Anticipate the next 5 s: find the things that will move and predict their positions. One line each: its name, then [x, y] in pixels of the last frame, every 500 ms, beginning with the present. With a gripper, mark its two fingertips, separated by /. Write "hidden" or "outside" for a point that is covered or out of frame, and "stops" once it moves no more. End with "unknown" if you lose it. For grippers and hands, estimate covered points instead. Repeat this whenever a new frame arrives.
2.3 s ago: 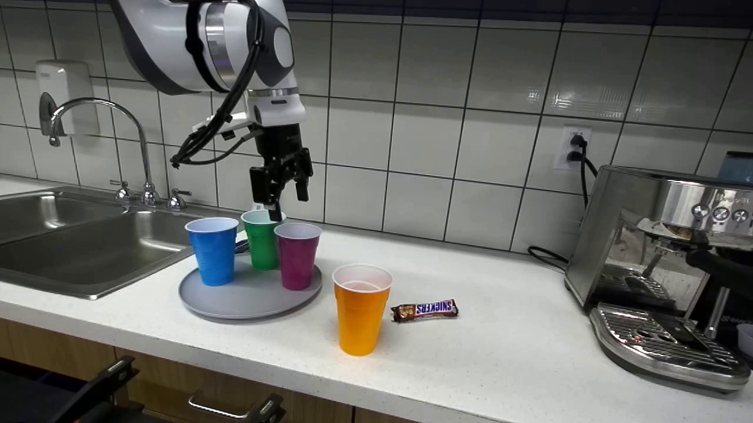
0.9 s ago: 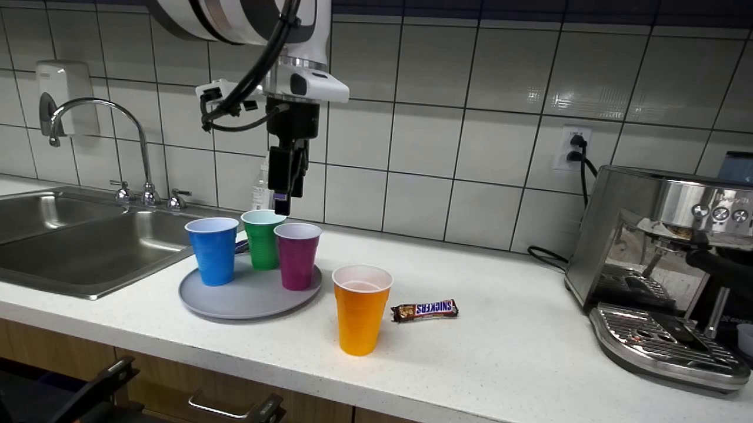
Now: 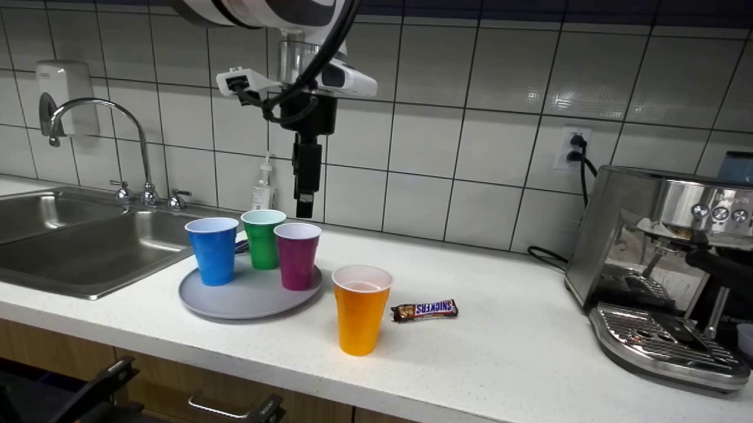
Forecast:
gripper: [306, 217]/[299, 200] [306, 218]/[298, 200] [314, 219]/[292, 201] [326, 232]/[290, 211] [339, 246]/[292, 228] [349, 253]/[300, 236] [355, 261]/[306, 245] [358, 269]/[310, 254] [356, 281]/[308, 265] [356, 284]/[310, 269] [343, 285]/[324, 279]

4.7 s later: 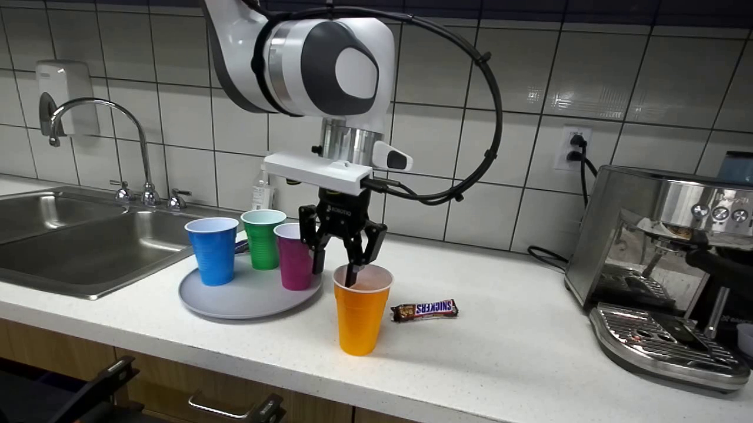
orange plastic cup: [361, 309] [358, 308] [360, 305] [360, 291] [349, 276] [328, 266] [303, 260] [281, 258] [262, 260] [246, 262] [244, 260]
gripper: [350, 285]/[317, 274] [336, 283]/[332, 282] [340, 281]/[338, 280] [343, 270]/[340, 270] [334, 251]/[332, 250] [309, 240]/[307, 240] [284, 234]/[282, 233] [262, 235]/[259, 235] [239, 236]/[236, 235] [226, 238]/[223, 238] [223, 238]/[219, 237]

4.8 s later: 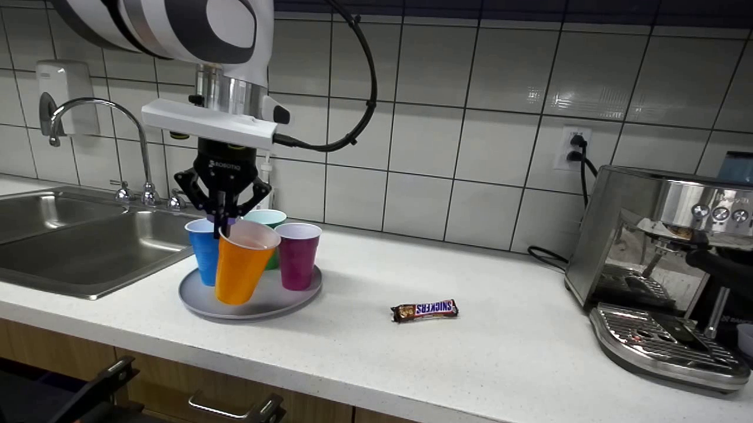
gripper: [223, 238]/[220, 237] [226, 238]/[222, 237] [227, 241]/[223, 241] [227, 243]/[224, 243] [225, 249]/[222, 249] [223, 252]/[219, 252] [232, 253]/[206, 254] [245, 247]/[188, 250] [245, 243]/[186, 244] [239, 222]/[178, 219] [236, 197]/[171, 189]

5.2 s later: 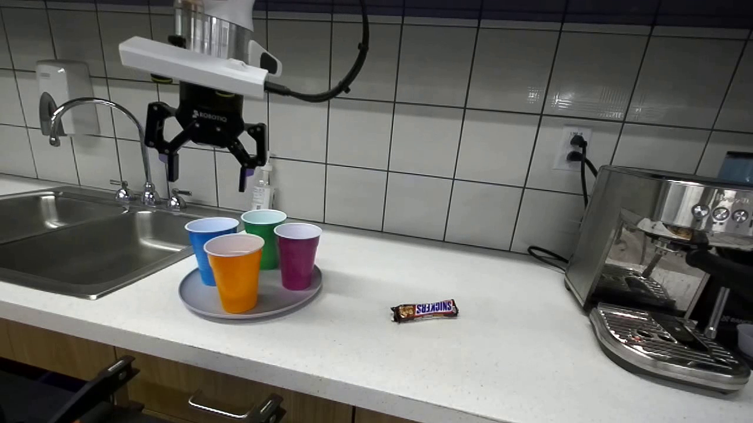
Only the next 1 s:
gripper: [240, 190]/[176, 181] [251, 182]/[186, 172] [247, 177]/[179, 166]

